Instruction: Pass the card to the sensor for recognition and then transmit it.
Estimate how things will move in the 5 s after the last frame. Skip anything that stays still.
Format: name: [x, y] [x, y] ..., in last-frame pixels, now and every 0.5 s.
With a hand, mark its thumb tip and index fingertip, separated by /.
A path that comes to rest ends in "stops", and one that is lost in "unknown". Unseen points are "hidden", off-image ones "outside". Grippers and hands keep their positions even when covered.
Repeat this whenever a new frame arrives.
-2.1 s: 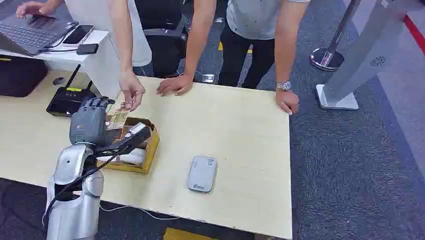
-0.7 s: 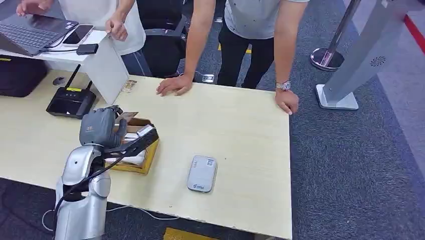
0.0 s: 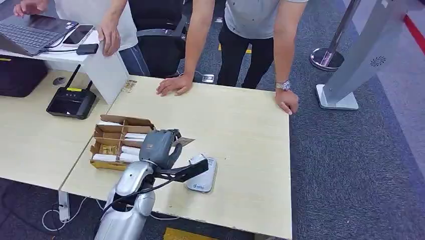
gold card: [183, 142] [197, 152] [196, 169] [191, 170] [178, 148] [150, 114] [119, 97] [101, 93] [116, 90] [124, 81] [128, 86]
robot hand: [179, 145]/[178, 134] [194, 155]/[194, 144] [193, 172]/[194, 161] [188, 173]/[189, 162] [175, 151]/[174, 141] [147, 118]/[145, 108] [117, 101]/[114, 91] [99, 98]/[96, 88] [115, 101]/[108, 84] [135, 106]/[116, 71] [145, 121]/[130, 82]
white-shirted person's right hand (image side): [101, 39]/[106, 54] [101, 41]/[105, 54] [100, 41]/[104, 54] [101, 42]/[105, 54] [102, 41]/[105, 53] [107, 41]/[110, 52] [116, 50]/[119, 57] [106, 81]/[104, 90] [120, 85]/[119, 92] [125, 76]/[129, 80] [130, 79]/[135, 84]

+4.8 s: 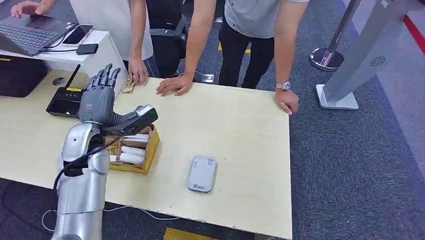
gold card: [110, 150] [110, 150] [110, 150] [110, 150] hidden hidden hidden hidden [127, 159] [129, 158] [132, 152]
robot hand: [140, 107]/[120, 69] [153, 142]/[146, 101] [161, 167]/[163, 125] [149, 176]/[152, 135] [135, 175]/[137, 135] [129, 173]/[130, 134] [127, 175]/[129, 137] [126, 177]/[127, 140] [125, 167]/[125, 149] [125, 160]/[124, 151] [125, 152]/[127, 141]
white-shirted person's right hand (image side): [131, 80]/[135, 84] [130, 78]/[135, 84] [127, 67]/[131, 74] outside outside outside outside outside [66, 1]/[64, 5] [63, 2]/[62, 6] [62, 2]/[63, 7]

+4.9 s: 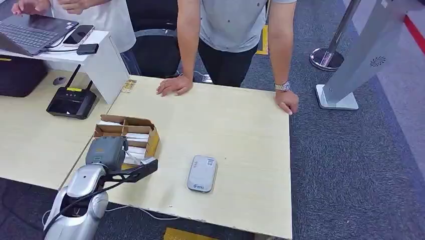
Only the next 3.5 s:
gold card: [131, 156] [134, 135] hidden hidden [117, 79] [122, 81] [128, 83] [131, 85]
robot hand: [125, 156]/[126, 145] [127, 135]/[128, 123] [108, 109]/[107, 97] [90, 83]/[86, 72] [107, 82]/[107, 73] [119, 86]/[117, 68] [131, 90]/[125, 62] [137, 93]/[130, 58]
white-shirted person's right hand (image side): [61, 2]/[62, 7] [67, 1]/[68, 6] [86, 36]/[94, 42] [104, 72]/[120, 79] [117, 76]/[122, 82] [123, 78]/[126, 83] [128, 78]/[131, 84] [131, 79]/[134, 85]

